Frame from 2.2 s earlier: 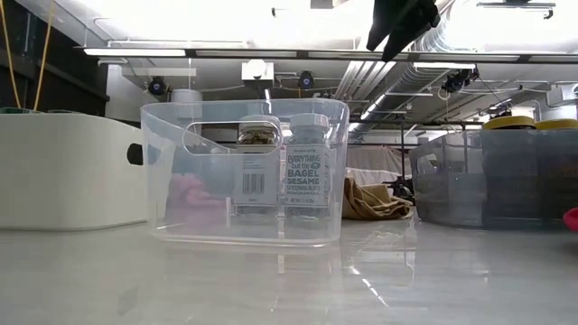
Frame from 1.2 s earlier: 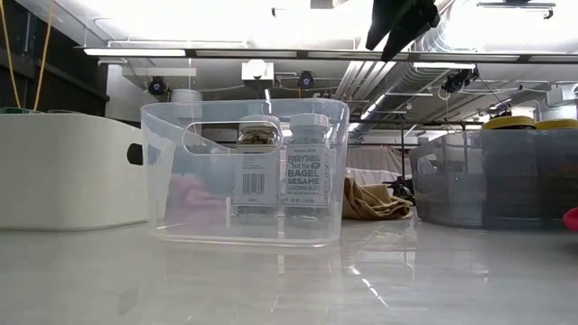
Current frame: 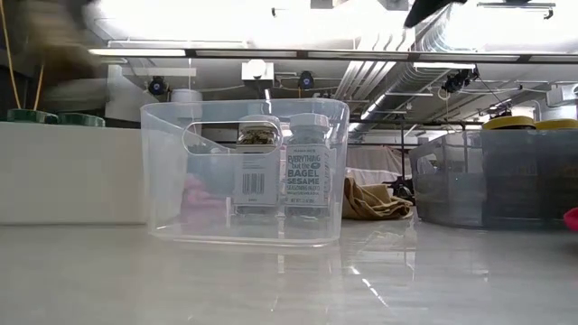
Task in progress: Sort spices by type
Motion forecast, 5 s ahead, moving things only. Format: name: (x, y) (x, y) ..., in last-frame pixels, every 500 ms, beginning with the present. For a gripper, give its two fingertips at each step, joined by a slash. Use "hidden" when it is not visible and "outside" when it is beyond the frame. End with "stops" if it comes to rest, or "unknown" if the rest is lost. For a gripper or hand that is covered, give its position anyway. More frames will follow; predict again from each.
brown spice jar with yellow lid: (52, 38) (226, 23) (375, 24) (422, 92) (438, 123) (434, 129) (429, 135) (433, 148) (442, 165) stops
brown spice jar with yellow lid: (510, 170) (510, 170) (510, 170) (510, 170) (508, 170) (504, 170) (499, 170) stops
brown spice jar with yellow lid: (560, 171) (560, 171) (560, 171) (560, 171) (557, 171) (553, 171) (548, 171) stops
robot's left gripper: (78, 30)/(32, 5) (253, 3)/outside (389, 9)/outside (438, 86)/(447, 83) (422, 105)/(428, 104) (424, 105)/(429, 103) (424, 106)/(429, 105) (425, 104)/(434, 102) (403, 91)/(406, 90) (325, 64)/(325, 44) (174, 44)/(161, 9)
robot's right gripper: (392, 3)/(405, 29) outside/(424, 4) outside/(433, 7) outside/(466, 12) (484, 85)/(485, 86) (450, 113)/(450, 113) (445, 124)/(445, 124) (445, 126)/(445, 126) (462, 125)/(462, 125) (471, 92)/(471, 92) (448, 79)/(448, 79)

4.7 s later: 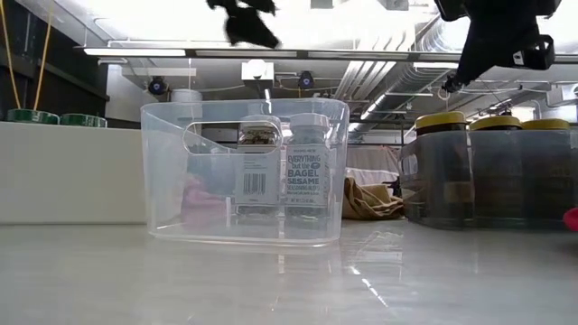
white plastic bin: (79, 173) (79, 173) (79, 173) (86, 174) (93, 175) stops
spice jar with green lid: (35, 164) (35, 164) (35, 164) (47, 166) (59, 167) stops
spice jar with green lid: (85, 166) (85, 166) (85, 166) (93, 167) (102, 169) stops
robot's left gripper: (280, 48)/(276, 16) (74, 29)/(66, 18) outside outside outside outside (155, 6)/(155, 6) (139, 38)/(139, 38) stops
robot's right gripper: (459, 83)/(459, 83) (436, 82)/(436, 82) (418, 89)/(418, 89) (416, 86)/(416, 86) (425, 68)/(426, 68) (403, 52)/(403, 52) (421, 44)/(421, 44) (431, 55)/(431, 55) (433, 91)/(433, 91) (454, 29)/(454, 29) (456, 51)/(456, 51)

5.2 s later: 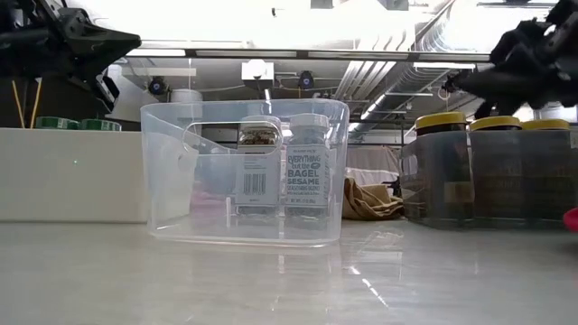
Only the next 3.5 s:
robot's right gripper: (457, 84)/(457, 84) (464, 116)/(464, 116) stops

